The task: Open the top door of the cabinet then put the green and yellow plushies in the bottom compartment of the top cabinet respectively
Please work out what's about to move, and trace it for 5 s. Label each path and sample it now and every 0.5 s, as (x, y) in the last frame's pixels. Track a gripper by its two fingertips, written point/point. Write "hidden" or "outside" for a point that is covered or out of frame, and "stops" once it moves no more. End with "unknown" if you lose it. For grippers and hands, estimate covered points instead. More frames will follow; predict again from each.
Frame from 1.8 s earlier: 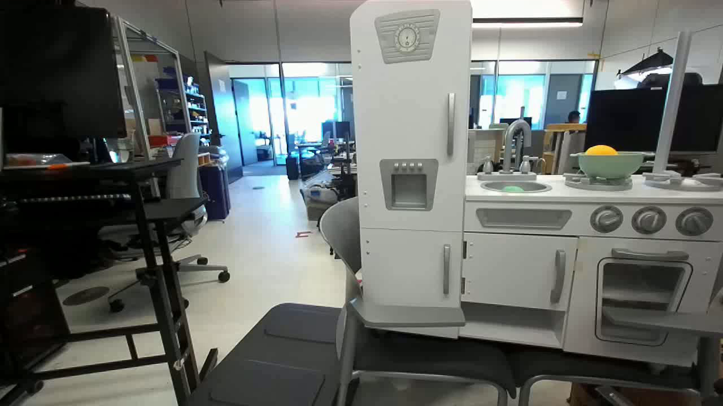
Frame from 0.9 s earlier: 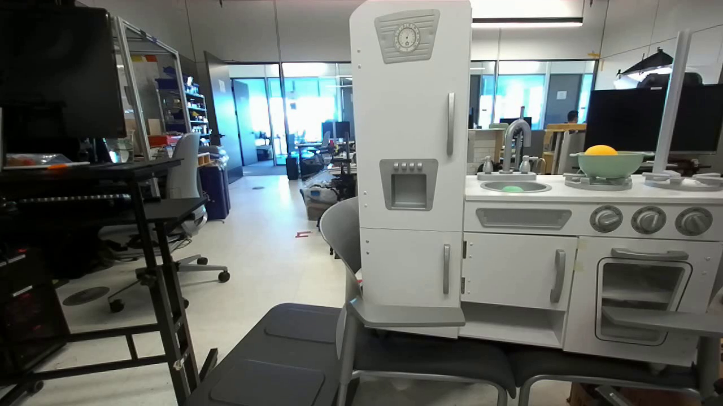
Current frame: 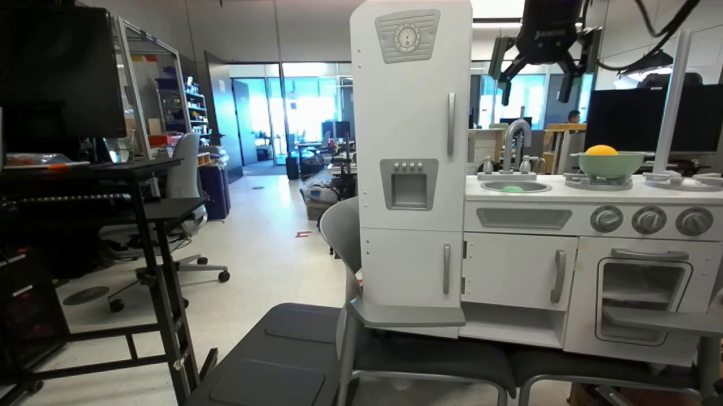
white cabinet door with clock and dispenser: (411, 116) (411, 116) (411, 116) (411, 116) (411, 116) (410, 117) (410, 117) (407, 118) (393, 121) (371, 123) (349, 126)
gripper: (561, 102)/(508, 106) (499, 127)/(454, 133) (482, 123)/(439, 130) (472, 125)/(431, 131) (468, 123)/(428, 128) (459, 131)/(437, 134) (453, 136)/(446, 137) (448, 137)/(441, 138) (425, 141)/(418, 141) (384, 165)/(362, 166) (348, 181)/(303, 187)

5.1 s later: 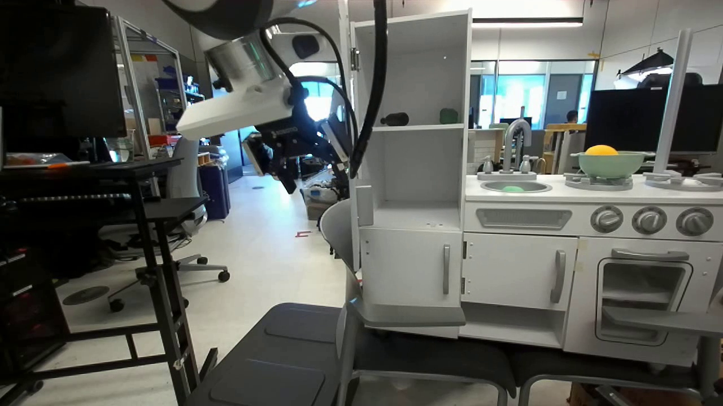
white cabinet door with clock and dispenser: (346, 126) (319, 126) (302, 124) stops
gripper: (343, 181)/(296, 189) (349, 158)/(288, 175) (466, 123)/(406, 142) (586, 122)/(532, 134) (641, 148)/(591, 151) (582, 163)/(540, 161) (541, 173)/(505, 172) (532, 190)/(496, 191) (537, 199)/(501, 201) (530, 200)/(506, 201) (522, 201)/(512, 201)

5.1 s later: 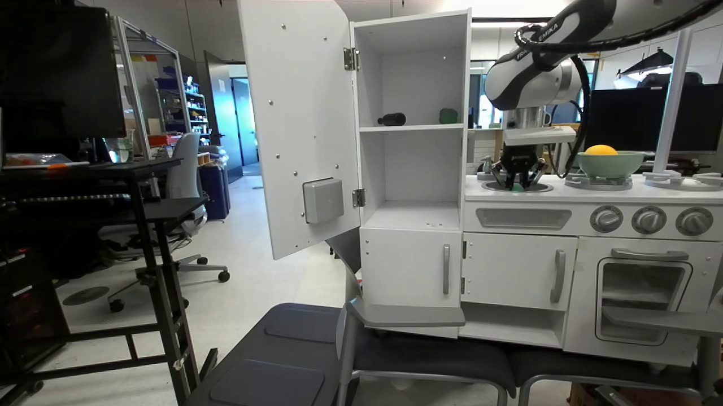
green plushie: (516, 189) (515, 180) (515, 173) (513, 175) (473, 180) (441, 189) (428, 202) (420, 210) hidden hidden hidden
gripper: (521, 201)/(512, 202) (514, 193)/(505, 193) (520, 174)/(510, 175) (521, 181)/(510, 183) (476, 182)/(465, 186) (436, 189)/(426, 192) (428, 211)/(420, 214) (424, 202)/(417, 206) (436, 198)/(425, 204) (441, 191)/(415, 205) (427, 192)/(399, 207)

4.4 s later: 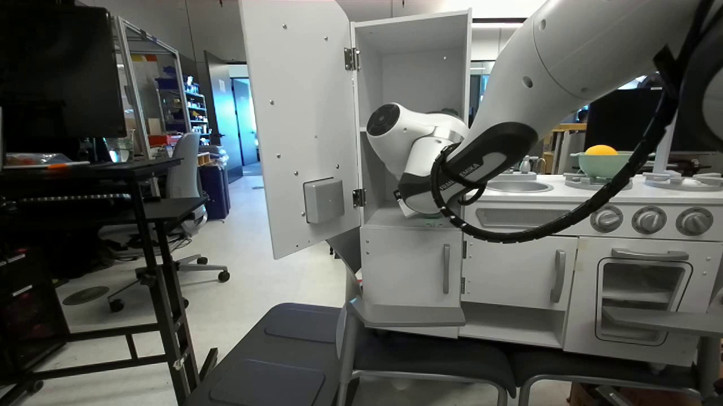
gripper: (441, 192)/(418, 205) (432, 190)/(404, 205) (397, 202)/(366, 217) (409, 177)/(375, 193) (444, 149)/(409, 165) (489, 119)/(454, 134) (553, 77)/(511, 91) (676, 74)/(616, 86) (669, 103)/(610, 104) (644, 118)/(592, 119) (634, 144)/(586, 144)

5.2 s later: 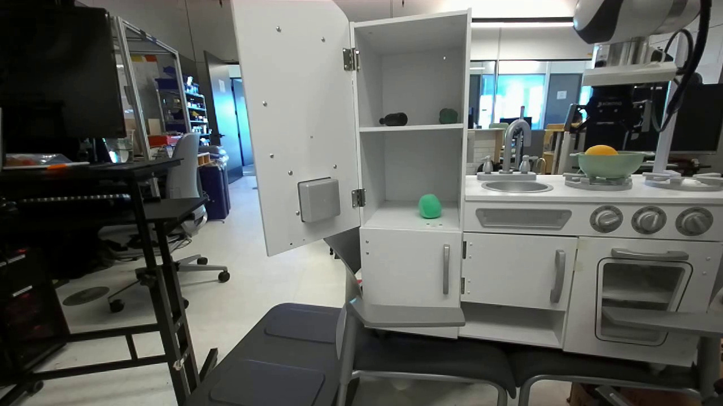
yellow plushie: (601, 157) (601, 157) (601, 157) (603, 157) (604, 157) (605, 157) (609, 158) (608, 157) (601, 142) (576, 109) (551, 98)
gripper: (625, 150)/(579, 150) (617, 154)/(573, 154) (624, 153)/(578, 154) (638, 153)/(590, 154) (639, 150)/(591, 151) (636, 150)/(588, 152) (628, 155)/(594, 156) (617, 158)/(606, 158) (612, 141)/(603, 141) (579, 102)/(572, 103) (559, 94)/(550, 95)

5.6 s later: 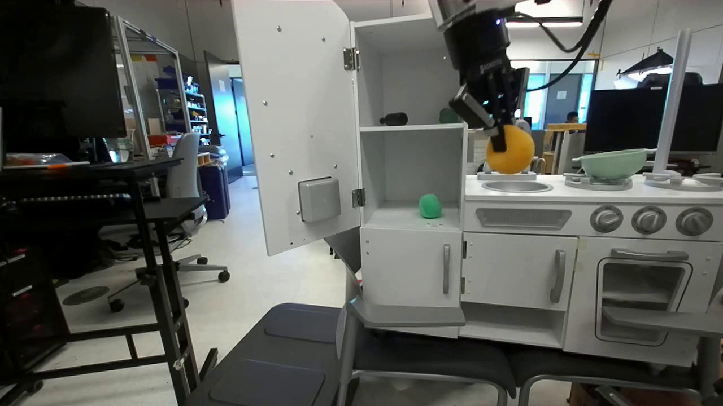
yellow plushie: (509, 150) (470, 190) (434, 203) (423, 204) (428, 201) (434, 202) (443, 207) stops
gripper: (511, 144)/(504, 148) (471, 188)/(466, 192) (435, 196)/(430, 200) (412, 203)/(408, 207) (424, 198)/(420, 202) (434, 188)/(420, 203) (434, 183)/(413, 207) (416, 183)/(394, 207) (394, 175)/(373, 199) (395, 170)/(372, 191) (407, 191)/(379, 211)

